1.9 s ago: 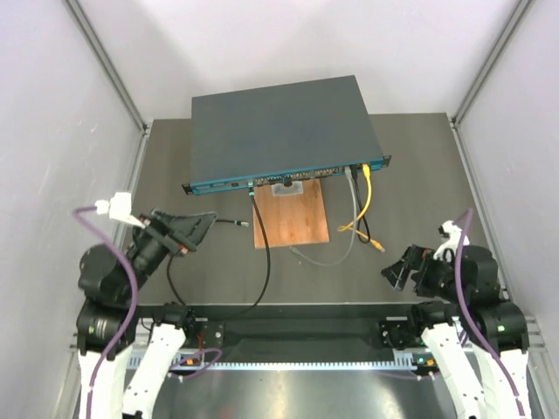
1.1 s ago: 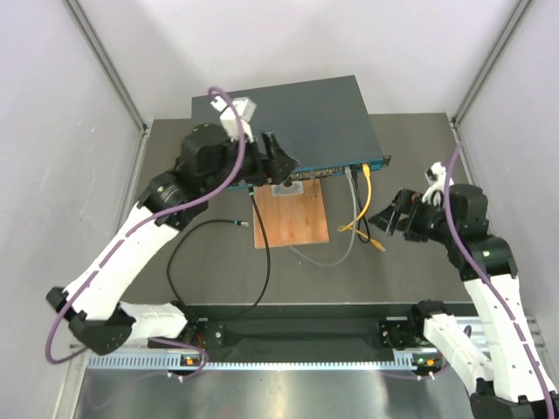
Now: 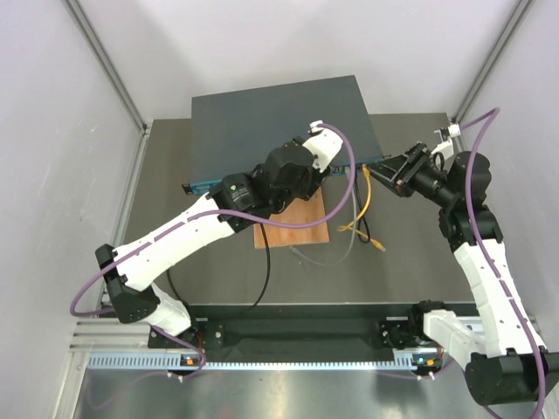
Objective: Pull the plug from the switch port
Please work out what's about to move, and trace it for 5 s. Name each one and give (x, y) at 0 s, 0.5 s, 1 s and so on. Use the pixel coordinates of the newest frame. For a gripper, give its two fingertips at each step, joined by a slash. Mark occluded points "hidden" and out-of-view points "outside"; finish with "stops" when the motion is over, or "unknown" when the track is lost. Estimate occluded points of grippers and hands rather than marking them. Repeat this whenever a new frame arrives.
yellow network cable: (362, 214) (362, 214) (362, 214) (362, 214) (362, 214) (362, 214) (362, 214) (362, 214) (362, 212) (361, 216) (379, 225)
robot's right gripper: (368, 164)/(371, 170) (366, 164)/(369, 169) (365, 164)/(367, 168) (366, 164)/(368, 169) (367, 163)/(367, 168) (366, 163)/(366, 167) (366, 164)/(366, 166) (366, 165)/(366, 166) (365, 167)/(365, 167) (366, 172)/(366, 172) (379, 174)/(379, 174)

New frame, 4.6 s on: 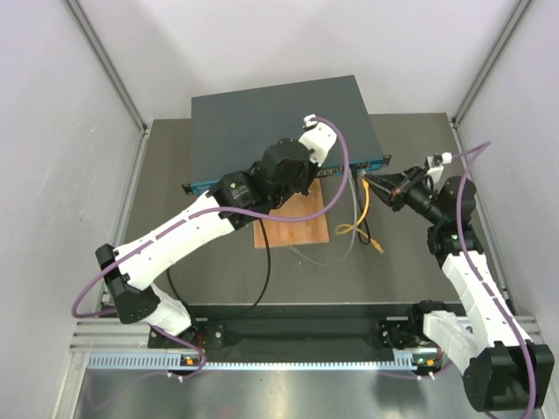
yellow network cable: (360, 218) (383, 227) (393, 238) (375, 252) (358, 251) (334, 304) (325, 314) (321, 323) (321, 322) (319, 276) (298, 262)
short black network cable: (361, 210) (364, 211) (366, 211) (362, 211) (362, 211) (362, 214) (359, 219) (355, 229) (357, 228) (361, 213) (352, 220)
robot's left gripper: (307, 164)/(311, 166) (307, 163)/(312, 167) (292, 168)/(305, 177) (288, 187)/(302, 198) (285, 189)/(299, 201) (278, 186)/(294, 198) (271, 185)/(287, 197) (265, 185)/(282, 197) (264, 189)/(282, 200) (262, 189)/(280, 199) (249, 186)/(268, 196)
robot's right gripper: (366, 178)/(366, 178) (385, 174)/(385, 174) (402, 199)/(402, 199) (377, 215)/(377, 215) (333, 228)/(333, 228) (305, 333)/(305, 333) (285, 334)/(285, 334) (282, 409)/(282, 409) (302, 386)/(302, 386) (279, 282)/(279, 282) (250, 240)/(250, 240)

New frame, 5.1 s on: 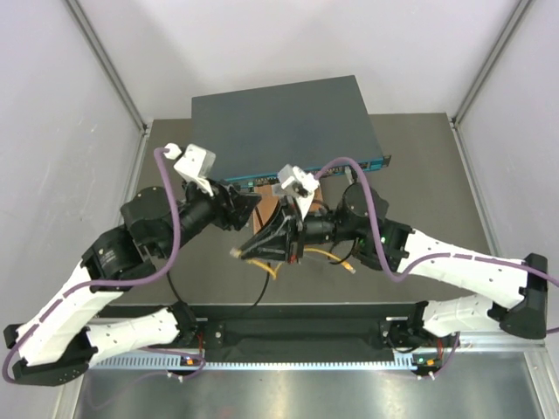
yellow network cable: (293, 259) (307, 353) (314, 342) (317, 333) (313, 328) (307, 335) (313, 298) (349, 267) (385, 235) (405, 222) (394, 232)
short black network cable: (349, 223) (351, 244) (356, 240) (357, 238) (356, 237) (352, 236) (364, 212) (363, 212) (362, 211) (351, 208) (319, 216)
grey network cable: (337, 233) (337, 233) (337, 233) (337, 233) (337, 233) (337, 233) (337, 233) (337, 233) (337, 233) (334, 226) (329, 224)
robot's left gripper: (241, 186)/(260, 195) (251, 198)/(268, 207) (281, 252)/(293, 259) (303, 285)/(319, 283) (324, 308)/(329, 308) (312, 319)/(312, 319) (286, 274)/(287, 274) (314, 264)/(314, 264) (382, 212)/(382, 212) (392, 207)/(406, 212) (372, 219)/(393, 228)
robot's right gripper: (240, 257)/(240, 257) outside outside (295, 390)/(295, 390) (300, 375)/(300, 375) (295, 389)/(295, 389) (306, 353)/(306, 353) (339, 266)/(339, 265) (382, 206)/(382, 206) (432, 181)/(432, 181) (396, 209)/(396, 209)

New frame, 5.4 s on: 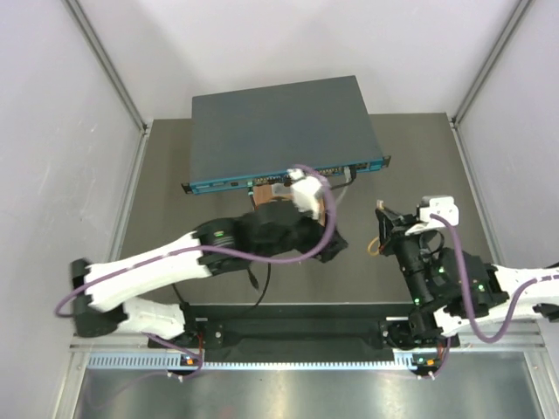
yellow network cable: (384, 239) (409, 245) (436, 236) (434, 193) (441, 193) (460, 197) (461, 198) (457, 198) (452, 198) (448, 198) (443, 197)
short black network cable: (293, 223) (322, 225) (329, 239) stops
grey network cable: (325, 223) (337, 232) stops
robot's left gripper: (327, 231)/(346, 242) (326, 227)/(343, 240) (306, 224)/(321, 238) (291, 223)/(309, 239) (286, 221)/(305, 237) (297, 199)/(321, 210) (306, 181)/(329, 184) (302, 159)/(322, 158) (304, 155)/(322, 154) (306, 157)/(323, 156) (306, 159)/(323, 158)
robot's right gripper: (381, 207)/(381, 207) (385, 201)/(385, 201) (429, 176)/(429, 176) (420, 150)/(420, 150) (409, 152)/(428, 160) (401, 168)/(414, 176) (376, 178)/(383, 184) (354, 175)/(357, 179) (353, 168)/(355, 171) stops

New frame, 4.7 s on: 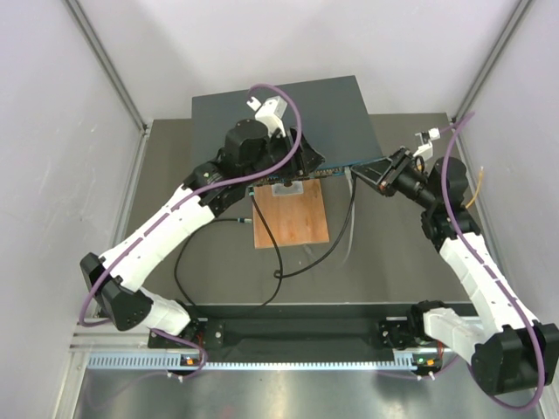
short black network cable: (329, 239) (329, 239) (329, 239) (329, 239) (330, 240) (332, 245) (333, 262) (338, 278) (354, 296) (365, 311) (359, 279)
long black cable with teal-banded plugs: (231, 258) (231, 258) (231, 258) (231, 258) (231, 258) (231, 258) (231, 258) (232, 258) (245, 264) (258, 271) (261, 272)
robot's left gripper: (306, 159)/(323, 159) (306, 159)/(323, 159) (305, 160)/(321, 160) (305, 161)/(321, 160) (305, 161)/(321, 160) (306, 161)/(322, 160) (304, 162)/(321, 162) (299, 167)/(316, 166) (299, 167)/(316, 167) (298, 170)/(315, 170) (299, 173)/(315, 174)
robot's right gripper: (353, 167)/(354, 170) (351, 167)/(352, 169) (352, 166)/(352, 169) (353, 167)/(353, 167) (351, 169)/(351, 170) (358, 177)/(358, 177) (364, 192)/(364, 192) (373, 222)/(373, 222) (402, 249)/(401, 248) (445, 310)/(444, 307) (387, 219)/(386, 218)

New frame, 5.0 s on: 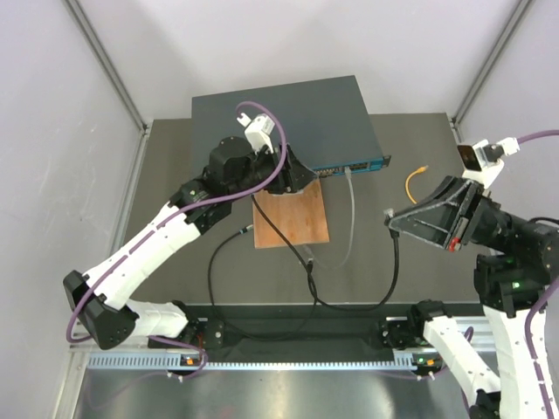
short black network cable: (360, 279) (347, 274) (337, 279) (321, 296) (351, 288) (409, 253) (429, 233) (435, 229) (430, 205) (421, 210) (418, 211)
long black cable with teal-banded plugs: (261, 272) (261, 272) (262, 272) (266, 264) (270, 258) stops
robot's left gripper: (299, 174)/(316, 174) (277, 192)/(292, 192) (296, 251)/(312, 250) (314, 237)/(318, 237) (311, 237)/(317, 237) (298, 237)/(306, 237) (295, 239)/(302, 239) (286, 241)/(300, 241) (294, 247)/(307, 253) (290, 247)/(302, 253) (275, 226)/(291, 227)
robot's right gripper: (388, 220)/(387, 219) (354, 216)/(353, 216) (327, 230)/(326, 229) (311, 272)/(310, 271) (319, 268)/(319, 267) (449, 191)/(448, 191) (404, 157)/(406, 158) (430, 166)/(431, 166) (418, 143)/(419, 144) (405, 148)/(417, 158) (403, 159)/(417, 168)

